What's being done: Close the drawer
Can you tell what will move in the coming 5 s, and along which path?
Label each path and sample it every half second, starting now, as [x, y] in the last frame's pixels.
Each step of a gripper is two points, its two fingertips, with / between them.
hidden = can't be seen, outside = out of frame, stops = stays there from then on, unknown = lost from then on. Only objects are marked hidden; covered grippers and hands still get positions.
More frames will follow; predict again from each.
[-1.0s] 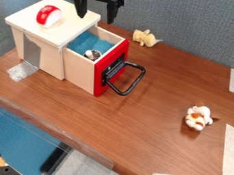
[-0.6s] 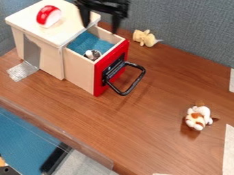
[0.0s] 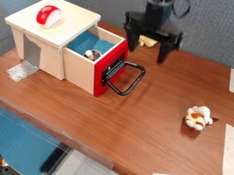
wooden drawer with red front and black handle: [98, 61] [98, 61] [98, 61] [98, 61] [95, 59] [88, 55] [76, 49] [70, 46] stops
black robot gripper: [131, 51]/[159, 64] [130, 73]/[154, 88] [119, 82]/[141, 98] [124, 85]/[137, 96] [126, 83]/[132, 88] [118, 78]/[124, 83] [106, 71]/[112, 76] [99, 67]/[105, 72] [96, 62]/[102, 66] [94, 48]/[114, 61] [108, 39]/[132, 51]

